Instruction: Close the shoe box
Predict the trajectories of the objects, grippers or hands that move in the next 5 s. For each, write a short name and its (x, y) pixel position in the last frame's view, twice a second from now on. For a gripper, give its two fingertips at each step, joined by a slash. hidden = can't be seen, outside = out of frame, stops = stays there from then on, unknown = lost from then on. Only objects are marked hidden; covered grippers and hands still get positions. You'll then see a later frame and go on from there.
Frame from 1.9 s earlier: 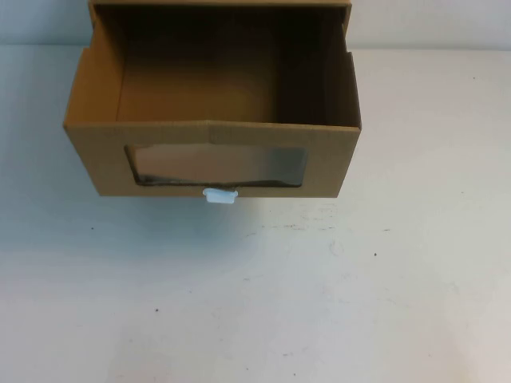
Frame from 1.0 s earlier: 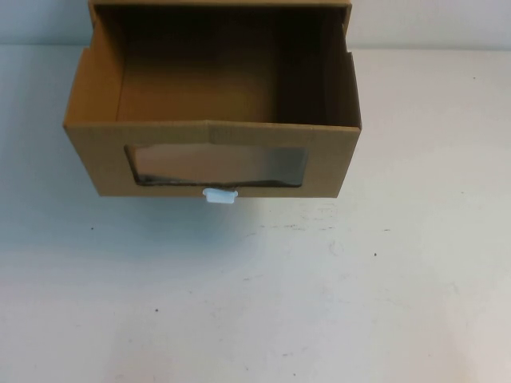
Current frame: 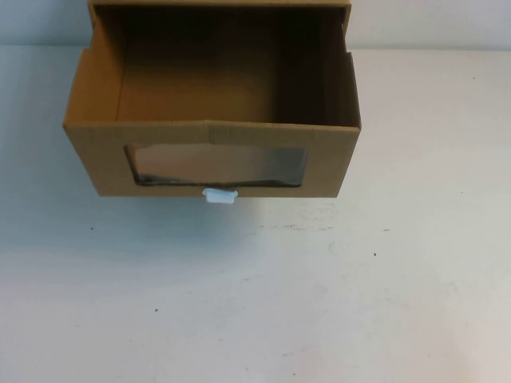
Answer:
brown cardboard shoe box drawer: (212, 107) (212, 107) (212, 107) (212, 107) (212, 107) (212, 107) (212, 107) (214, 104) (216, 99) (217, 93) (218, 82)
right gripper: outside outside outside outside outside (488, 290)/(488, 308) (378, 265)/(380, 285) (269, 215)/(273, 234) (210, 161)/(214, 177) (188, 111)/(191, 126) (194, 69)/(197, 83)

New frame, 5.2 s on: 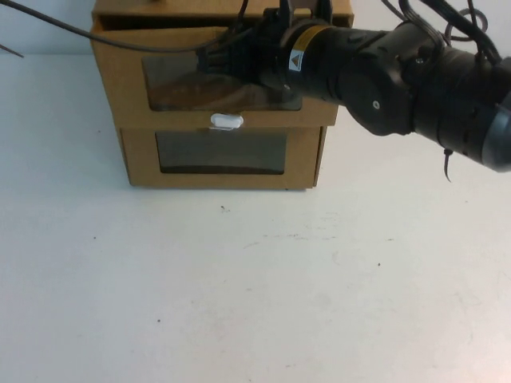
brown cardboard shoe box drawer: (219, 77) (220, 64) (218, 59) (217, 53) stops
right gripper: (198, 53)/(200, 67) (198, 45)/(200, 58) (218, 41)/(222, 59) (232, 27)/(239, 48) outside outside outside outside outside outside outside

